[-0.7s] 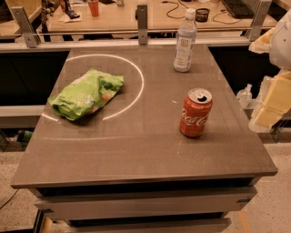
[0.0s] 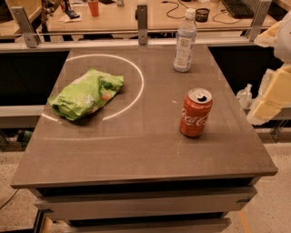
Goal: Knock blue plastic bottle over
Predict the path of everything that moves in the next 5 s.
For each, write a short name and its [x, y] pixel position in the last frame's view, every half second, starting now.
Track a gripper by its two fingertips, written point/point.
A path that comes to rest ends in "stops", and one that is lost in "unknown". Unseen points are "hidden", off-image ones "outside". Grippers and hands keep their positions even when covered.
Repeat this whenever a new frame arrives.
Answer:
robot gripper with yellow fingers: [253, 120]/[256, 41] [247, 110]/[270, 41] [241, 99]/[284, 40] [244, 85]/[289, 37] [242, 78]/[283, 36] [236, 75]/[272, 36] [231, 73]/[261, 36] [218, 70]/[247, 38] [203, 69]/[232, 41] [188, 68]/[216, 43] [176, 65]/[202, 41]

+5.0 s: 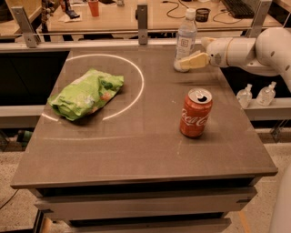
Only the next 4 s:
clear plastic water bottle: [185, 42] [185, 42] [185, 39] [186, 33] [188, 29] [191, 30] [196, 42] [199, 59] [198, 79]
robot gripper with yellow fingers: [176, 65]/[202, 41] [172, 62]/[196, 40] [173, 55]/[191, 37] [176, 46]/[187, 33] [181, 43]/[187, 30] [189, 46]/[190, 29] [199, 57]/[193, 38] [206, 71]/[194, 51] [209, 88]/[192, 69]

